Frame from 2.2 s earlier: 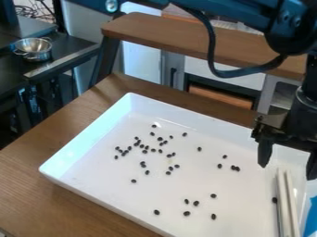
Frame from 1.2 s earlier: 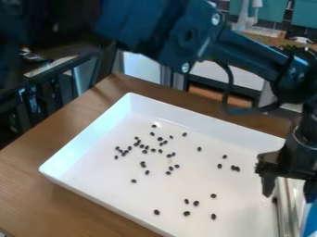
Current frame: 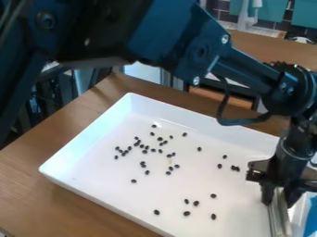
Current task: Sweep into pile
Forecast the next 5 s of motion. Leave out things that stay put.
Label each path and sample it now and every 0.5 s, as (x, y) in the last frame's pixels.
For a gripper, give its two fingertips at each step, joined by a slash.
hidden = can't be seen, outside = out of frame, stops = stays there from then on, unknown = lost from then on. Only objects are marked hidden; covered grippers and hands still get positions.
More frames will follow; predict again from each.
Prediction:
silver metal bar: (279, 208) (245, 189) (212, 170) (175, 156) (137, 146) (119, 139) (143, 130) (204, 159) (245, 189) (242, 206) (239, 223)
black beans: (168, 161) (165, 160) (162, 159) (152, 157) (137, 154) (121, 150) stops
black robot gripper: (266, 204)/(289, 207) (235, 185)/(255, 188) (203, 166)/(221, 170) (168, 152)/(184, 155) (129, 140)/(145, 144) (114, 133)/(129, 137) (136, 128)/(152, 129) (195, 157)/(215, 157) (234, 185)/(258, 189) (231, 204)/(254, 210) (228, 224)/(250, 231)

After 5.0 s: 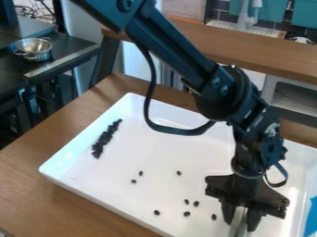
silver metal bar: (239, 223) (215, 209) (190, 195) (166, 181) (155, 168) (146, 156) (138, 144) (141, 147) (152, 160) (151, 169) (108, 160)
black beans: (119, 149) (121, 145) (123, 142) (124, 138) (123, 136) (120, 135) (118, 134) (117, 134) (117, 134) (116, 134) (112, 136)
white rectangular tray: (194, 177) (197, 175) (201, 173) (204, 171) (205, 171) (205, 171) (205, 171) (205, 171) (205, 171) (204, 171) (202, 172)
black robot gripper: (228, 224)/(250, 231) (207, 206)/(226, 215) (185, 189)/(202, 198) (163, 172)/(179, 181) (152, 160)/(167, 169) (143, 148)/(158, 157) (135, 137)/(150, 145) (138, 140)/(152, 147) (148, 152)/(163, 160) (147, 160)/(162, 168) (105, 152)/(119, 160)

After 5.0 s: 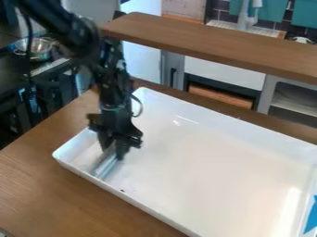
silver metal bar: (108, 160) (99, 150) (110, 149) (146, 165) (144, 176) (121, 168) (104, 150) (91, 134) (129, 160) (167, 187) (175, 186)
black robot gripper: (105, 152)/(119, 160) (96, 141)/(110, 149) (107, 141)/(123, 148) (141, 158)/(158, 162) (139, 167)/(156, 171) (116, 157)/(133, 163) (100, 140)/(116, 147) (88, 125)/(103, 134) (125, 151)/(141, 157) (161, 178)/(178, 184) (166, 174)/(187, 184)

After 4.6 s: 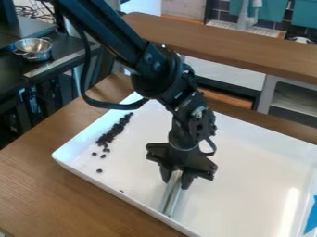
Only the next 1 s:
silver metal bar: (173, 192) (175, 185) (177, 177)
black robot gripper: (166, 183)/(184, 189) (165, 172)/(188, 183) (164, 161)/(191, 176)

